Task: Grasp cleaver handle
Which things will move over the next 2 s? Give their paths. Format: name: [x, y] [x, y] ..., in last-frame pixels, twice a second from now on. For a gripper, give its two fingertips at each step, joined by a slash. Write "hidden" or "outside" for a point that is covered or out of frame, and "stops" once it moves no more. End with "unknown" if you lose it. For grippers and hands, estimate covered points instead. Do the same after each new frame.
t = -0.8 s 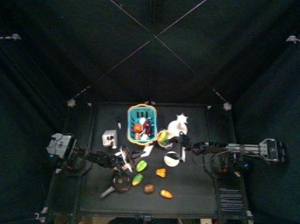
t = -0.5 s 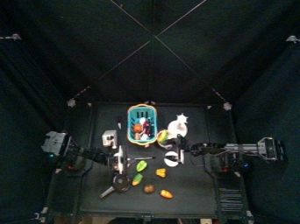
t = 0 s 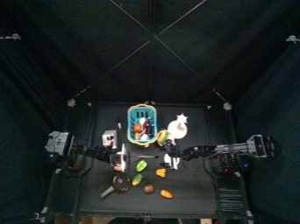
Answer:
robot's left gripper: [141, 155]/[141, 159] [141, 155]/[141, 159] [140, 151]/[141, 158] [140, 149]/[141, 159] [139, 148]/[140, 160]

